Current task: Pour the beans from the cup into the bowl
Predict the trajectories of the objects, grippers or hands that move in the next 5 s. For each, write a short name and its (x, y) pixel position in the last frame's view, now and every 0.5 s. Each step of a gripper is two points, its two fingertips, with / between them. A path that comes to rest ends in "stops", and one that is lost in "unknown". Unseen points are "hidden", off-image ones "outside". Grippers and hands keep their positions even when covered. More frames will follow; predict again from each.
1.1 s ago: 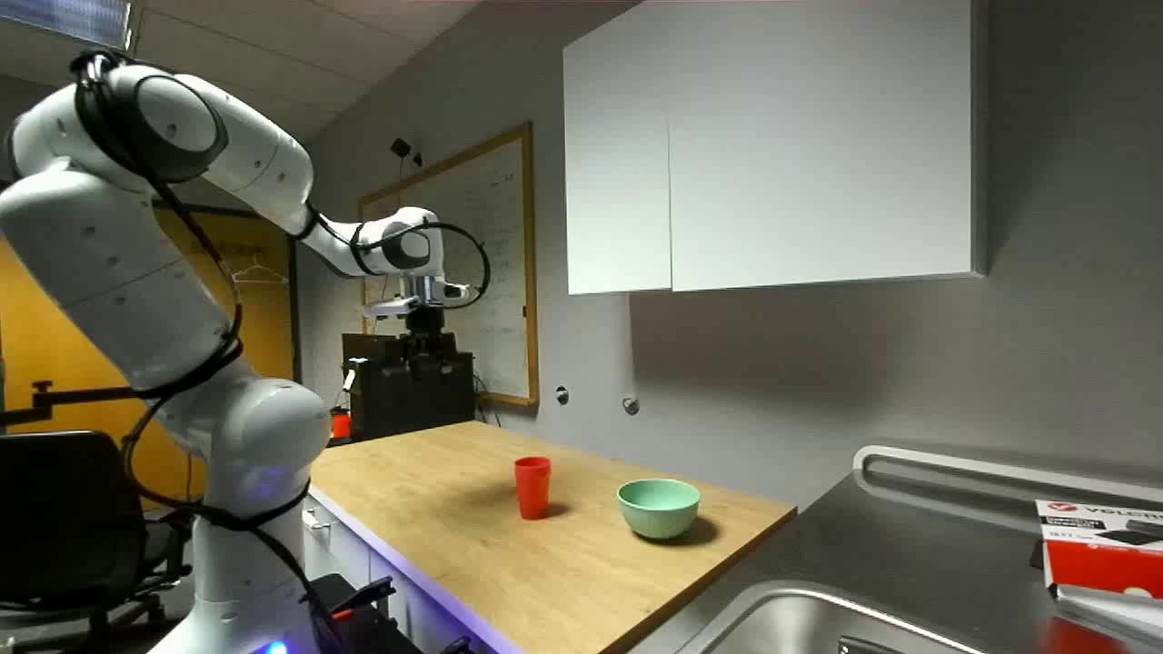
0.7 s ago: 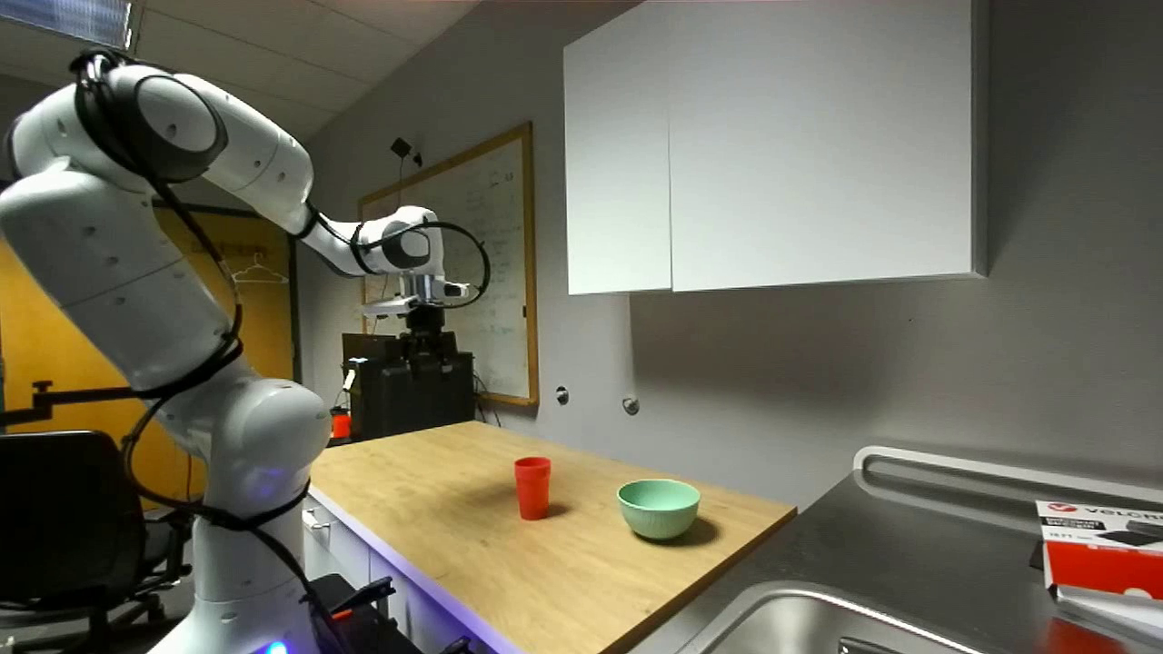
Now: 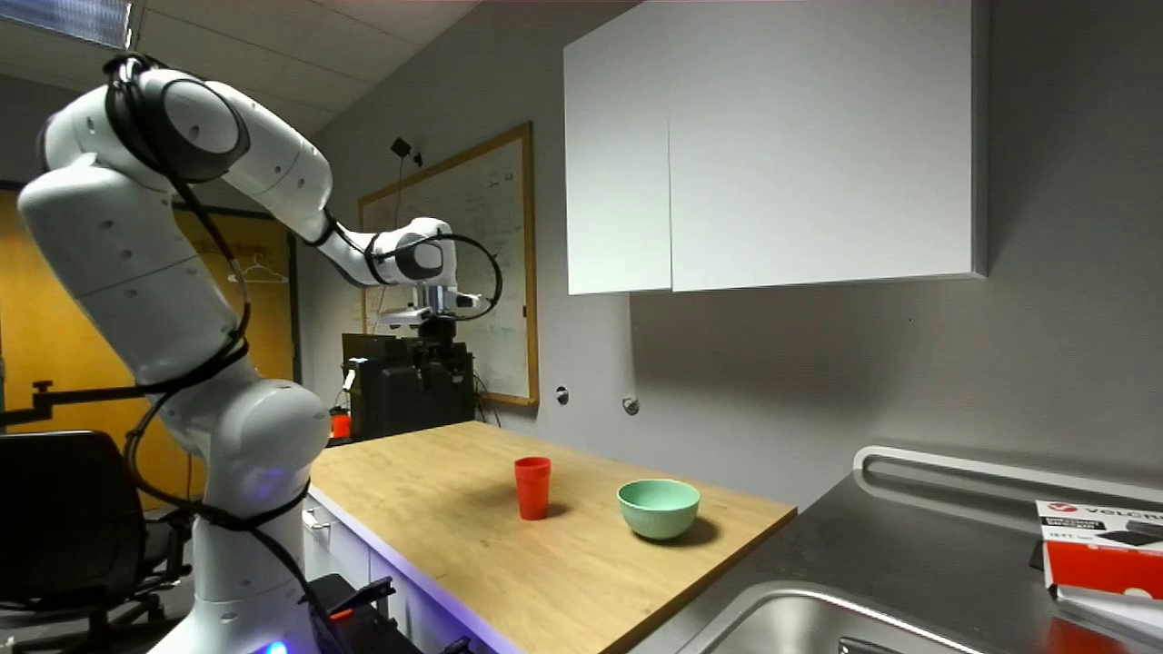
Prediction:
red plastic cup: (532, 487) (532, 487) (532, 487) (532, 487) (530, 485) (528, 480) (537, 467) (556, 446) (579, 437) (602, 431) (626, 426)
gripper: (454, 391)/(427, 388) (490, 417)/(465, 411) (514, 446)/(491, 436) (523, 463)/(500, 450) (523, 468)/(507, 459) (519, 464)/(516, 462) (523, 451)/(521, 450) (543, 428)/(542, 428) (574, 410)/(573, 409) (600, 404)/(598, 403) (613, 409)/(612, 408)

